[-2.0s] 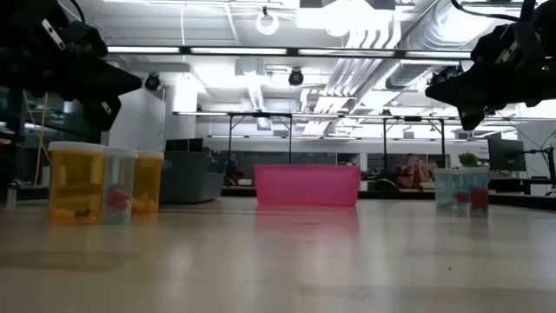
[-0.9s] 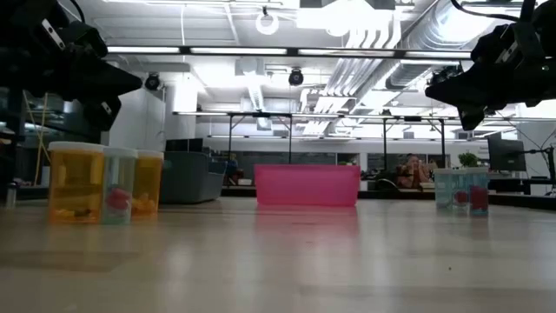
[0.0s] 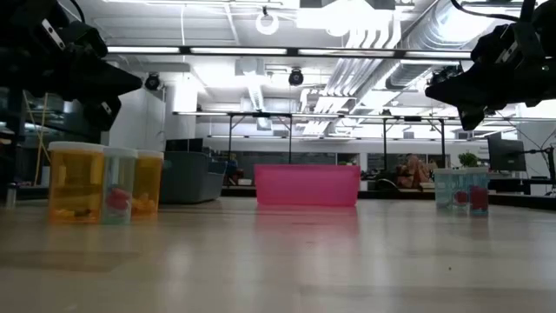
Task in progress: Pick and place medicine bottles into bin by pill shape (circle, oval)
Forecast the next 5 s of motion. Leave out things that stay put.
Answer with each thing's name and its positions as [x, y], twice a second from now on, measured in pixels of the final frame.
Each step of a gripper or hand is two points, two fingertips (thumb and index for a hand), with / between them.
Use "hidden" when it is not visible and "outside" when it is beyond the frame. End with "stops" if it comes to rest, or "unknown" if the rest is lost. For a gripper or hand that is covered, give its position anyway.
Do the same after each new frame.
robot's left gripper: [137, 66]/[137, 66] [137, 66]/[137, 66] [137, 66]/[137, 66] [137, 66]/[137, 66] [137, 66]/[137, 66] [137, 66]/[137, 66] [137, 66]/[137, 66] [137, 66]/[137, 66] [137, 66]/[137, 66] [147, 51]/[147, 51] [180, 25]/[176, 7]

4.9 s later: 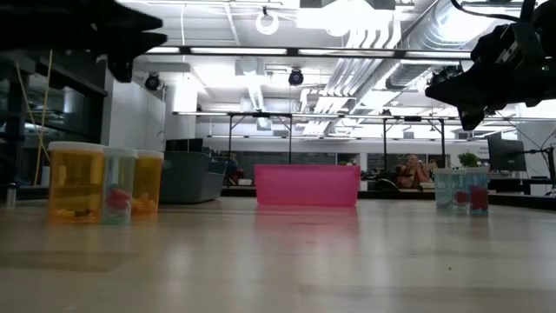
amber bottle with light pills: [144, 183] [144, 183] [144, 183] [144, 183] [145, 183] [145, 183] [145, 183] [145, 183] [145, 183] [141, 178] [174, 120]
amber bottle with dark pills: [76, 183] [76, 183] [76, 183] [76, 183] [72, 182] [68, 182] [66, 182] [61, 181] stops
robot's left gripper: [170, 23]/[166, 9] [195, 35]/[185, 7] [188, 74]/[157, 62] [170, 118]/[134, 115] [160, 129]/[122, 128] [159, 131]/[122, 128] [156, 135]/[119, 128] [156, 150]/[117, 149] [159, 146]/[121, 144] [155, 139]/[129, 136] [200, 71]/[184, 67]

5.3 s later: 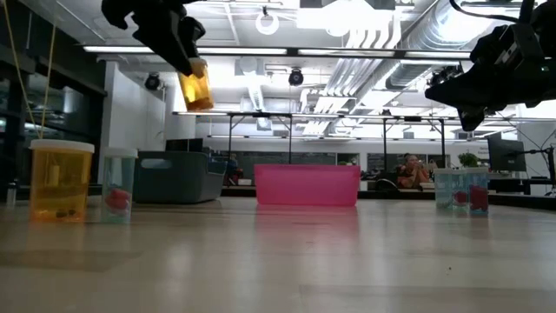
amber bottle with light pills: [195, 84] [192, 107] hidden hidden hidden hidden hidden hidden hidden hidden hidden
robot's left gripper: [199, 60]/[188, 56] [191, 89]/[188, 90] [172, 148]/[176, 150] [165, 156]/[169, 159] [166, 154]/[172, 157] [203, 98]/[214, 92] [227, 28]/[231, 6] [220, 15]/outside stops
robot's right gripper: [426, 97]/[426, 97] [426, 97]/[426, 97] [426, 98]/[426, 98] [426, 98]/[426, 98] [426, 97]/[426, 97] [426, 97]/[426, 97] [426, 98]/[426, 98] [426, 97]/[426, 97] [423, 55]/[423, 55] [410, 78]/[410, 89] [436, 143]/[437, 149]

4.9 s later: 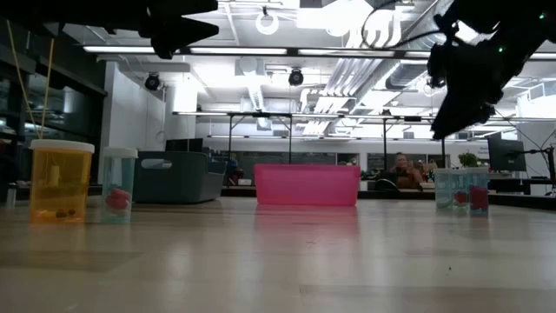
small clear pill bottle: [444, 190] [444, 190] [444, 190] [444, 190] [444, 189] [450, 196] [455, 203] stops
robot's right gripper: [435, 134]/[437, 142] [437, 158]/[437, 160] [443, 165]/[448, 168] [442, 178]/[447, 180] [434, 170]/[438, 171] [438, 170]/[440, 171] [431, 165]/[433, 168] [445, 181]/[437, 179] [463, 199]/[447, 195] [461, 210]/[444, 205] [457, 209]/[446, 206]

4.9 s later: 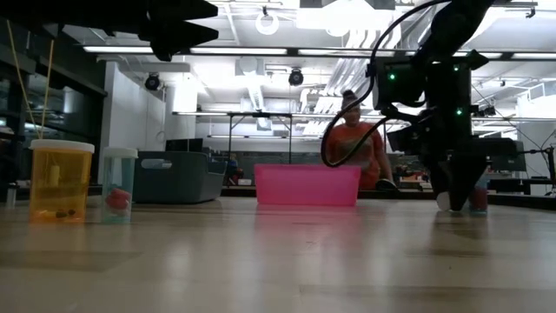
small clear pill bottle: [453, 202] [446, 202] [430, 183] [392, 137] [328, 80] [330, 102] [319, 168] hidden hidden hidden hidden
robot's right gripper: [458, 209]/[446, 206] [449, 209]/[439, 206] [444, 204]/[437, 202] [375, 128]/[374, 129] [321, 71]/[322, 74] [322, 96]/[324, 97] [312, 167]/[315, 167] [312, 174]/[317, 174] [316, 124]/[321, 128] [333, 54]/[332, 68] [333, 48]/[332, 64]

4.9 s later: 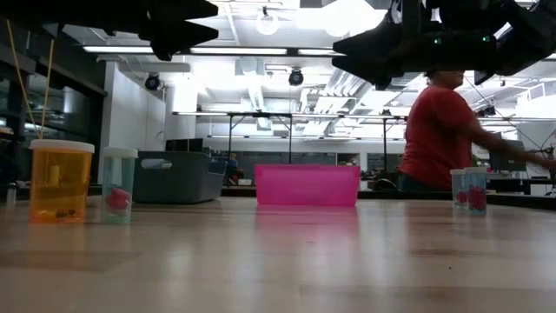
human hand: [549, 160]/[554, 164] outside outside outside outside outside outside [423, 189]/[434, 191] [475, 146]/[494, 144] outside outside
robot's left gripper: [219, 17]/outside [219, 17]/outside [222, 43]/[225, 20] [153, 48]/[132, 17] [116, 73]/[70, 44] [105, 110]/[53, 93] [82, 131]/[27, 118] [90, 132]/[37, 121] [83, 130]/[45, 122] [133, 70]/[109, 64] [186, 68]/[182, 67]

